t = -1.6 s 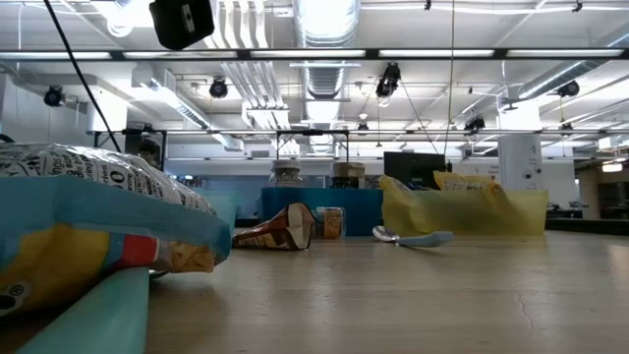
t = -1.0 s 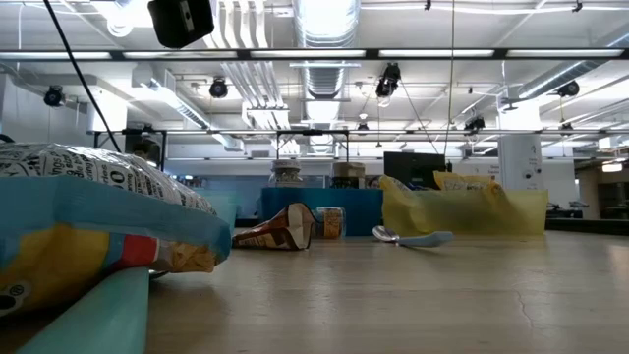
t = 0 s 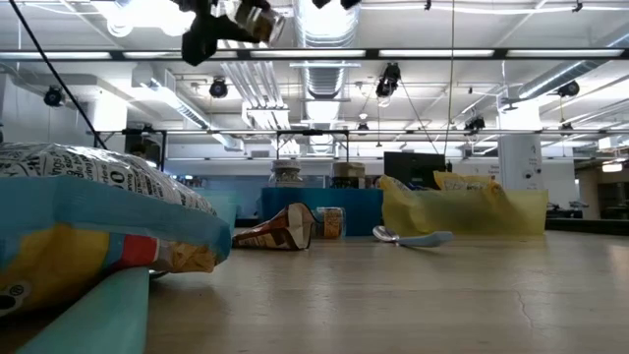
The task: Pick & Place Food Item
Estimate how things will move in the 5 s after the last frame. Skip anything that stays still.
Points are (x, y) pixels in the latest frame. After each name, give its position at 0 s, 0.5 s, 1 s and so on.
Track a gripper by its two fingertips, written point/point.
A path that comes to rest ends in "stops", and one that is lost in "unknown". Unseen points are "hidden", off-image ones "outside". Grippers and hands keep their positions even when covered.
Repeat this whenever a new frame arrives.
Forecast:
small red-lidded spice jar: (258, 21) (270, 64) (282, 107) (294, 150) (284, 166) (274, 181) (270, 190) (270, 195) (269, 199) stops
robot's left gripper: (260, 36)/(266, 9) (288, 73)/(296, 58) (296, 128)/(303, 122) (293, 155)/(299, 152) (293, 180)/(297, 177) (273, 189)/(275, 186) (263, 206)/(264, 204) (266, 207)/(266, 205) (269, 207)/(270, 204) (264, 207)/(265, 205) (262, 200)/(264, 196)
robot's right gripper: (315, 8)/(341, 9) (395, 50)/(413, 38) (440, 69)/(456, 70) (436, 69)/(444, 83) (433, 90)/(440, 104) stops

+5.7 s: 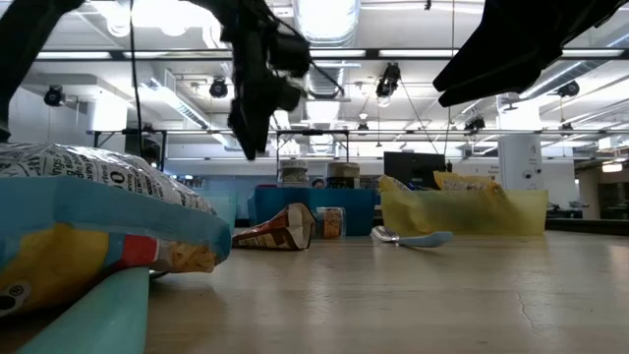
blue-handled spoon: (412, 238) (412, 238) (412, 238) (412, 238) (412, 238) (412, 238) (411, 238) (407, 239) (406, 224) (368, 148) (316, 62)
robot's left gripper: (251, 161)/(259, 154) (234, 124)/(248, 104) (230, 118)/(239, 85) (226, 104)/(225, 64) (222, 97)/(220, 56) (220, 100)/(219, 60) (219, 101)/(218, 61) (217, 104)/(216, 64) (212, 109)/(211, 70) (236, 94)/(231, 49) (248, 70)/(244, 10)
robot's right gripper: (434, 89)/(440, 105) (415, 80)/(431, 103) (391, 114)/(425, 132) (410, 171)/(453, 167) (415, 208)/(458, 197) (403, 227)/(446, 219) (410, 255)/(450, 247) (423, 250)/(427, 250) (423, 240)/(427, 239) (380, 158)/(383, 159) (321, 65)/(324, 67)

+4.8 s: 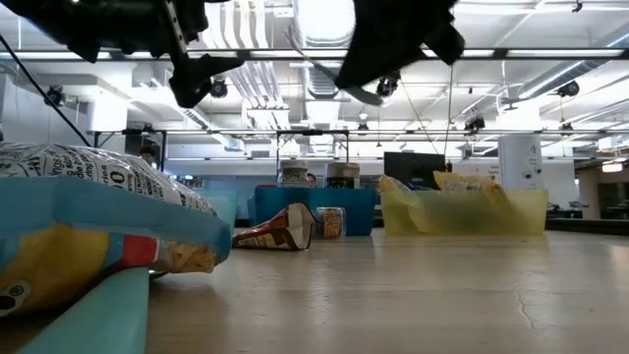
blue-handled spoon: (329, 72) (296, 46) (263, 39) (255, 35) (253, 32) (248, 27) (230, 31) (203, 64) (190, 119) (180, 168) (179, 187)
robot's left gripper: (242, 62)/(229, 0) (252, 62)/(245, 2) (257, 29)/outside (267, 31)/outside (263, 17)/(262, 14) (261, 17)/(260, 13) (249, 23)/(249, 20) (211, 58)/(212, 57) (190, 127)/(191, 127) (187, 175)/(188, 175) (172, 199)/(172, 198)
robot's right gripper: (342, 89)/(345, 90) (304, 61)/(307, 62) (268, 56)/(271, 57) (260, 48)/(263, 50) (258, 44)/(261, 45) (248, 39)/(260, 46) (250, 50)/(276, 62) (283, 84)/(310, 96) (300, 83)/(330, 102) (318, 101)/(349, 120) (321, 97)/(351, 117)

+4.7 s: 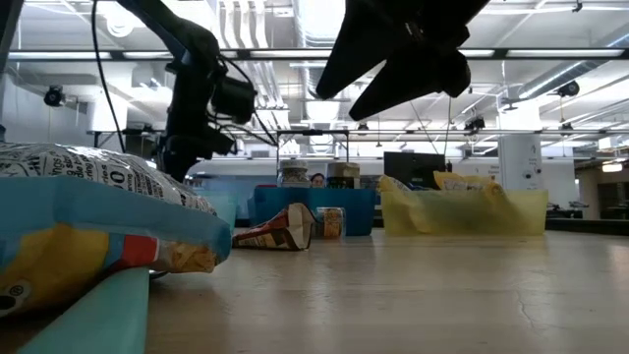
robot's left gripper: (172, 194)/(173, 194) (172, 198)/(172, 198) (150, 214)/(149, 214) (146, 225)/(146, 225) (141, 228)/(141, 228) (143, 229)/(143, 229) (155, 220)/(155, 222) (146, 202)/(147, 207) (182, 139)/(192, 123) (206, 83)/(208, 49) (200, 70)/(196, 35)
robot's right gripper: (321, 97)/(351, 118) (321, 97)/(351, 117) (321, 97)/(350, 118) (319, 96)/(347, 116) (318, 96)/(346, 116) (318, 96)/(346, 116) (319, 97)/(346, 116) (320, 98)/(347, 116) (320, 99)/(346, 116) (308, 122)/(336, 139) (300, 146)/(319, 155)

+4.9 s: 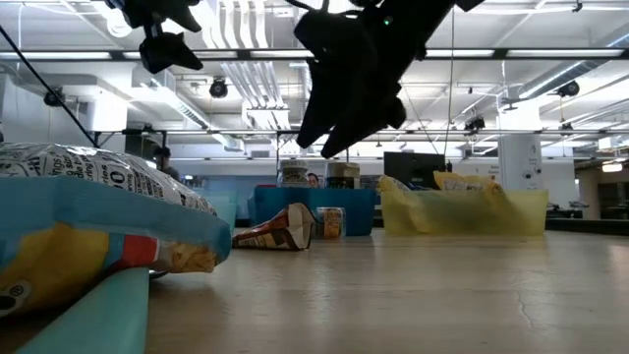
brown snack pouch: (278, 230) (278, 230) (278, 230) (281, 231) (284, 232) (286, 231) (287, 209) (276, 147) (261, 110) (255, 97) (254, 97)
robot's left gripper: (201, 69)/(198, 33) (197, 71)/(193, 36) (188, 67)/(182, 31) (180, 75)/(174, 40) (180, 75)/(174, 40) (180, 75)/(174, 40) (177, 77)/(178, 39) (184, 103)/(193, 67) (214, 117)/(227, 76) (231, 110)/(236, 63) (232, 86)/(232, 85)
robot's right gripper: (301, 145)/(323, 156) (279, 174)/(299, 178) (261, 220)/(280, 216) (270, 232)/(291, 230) (277, 237)/(295, 236) (286, 235)/(288, 235) (284, 204)/(286, 204) (274, 120)/(275, 120) (264, 101)/(265, 101) (258, 86)/(259, 86) (257, 85)/(258, 84)

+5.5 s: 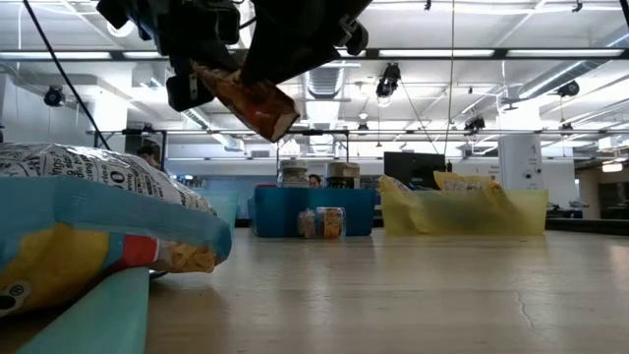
brown snack pouch: (248, 100) (255, 59) (271, 84) (286, 109) (300, 141) (298, 155) (303, 154) (302, 165) (303, 172) (305, 179) (306, 184)
robot's left gripper: (233, 73)/(233, 73) (241, 38)/(241, 38) (257, 53)/(257, 53) (276, 86)/(276, 86) (297, 127)/(297, 127) (295, 135)/(295, 135) (299, 133)/(299, 133) (299, 146)/(299, 146) (302, 162)/(302, 162) (305, 168)/(305, 168) (302, 175)/(302, 175)
robot's right gripper: (246, 82)/(267, 83) (274, 70)/(307, 81) (319, 69)/(354, 86) (331, 63)/(365, 83) (375, 89)/(407, 102) (393, 88)/(425, 101) (394, 88)/(425, 101) (394, 88)/(424, 101) (391, 90)/(420, 101) stops

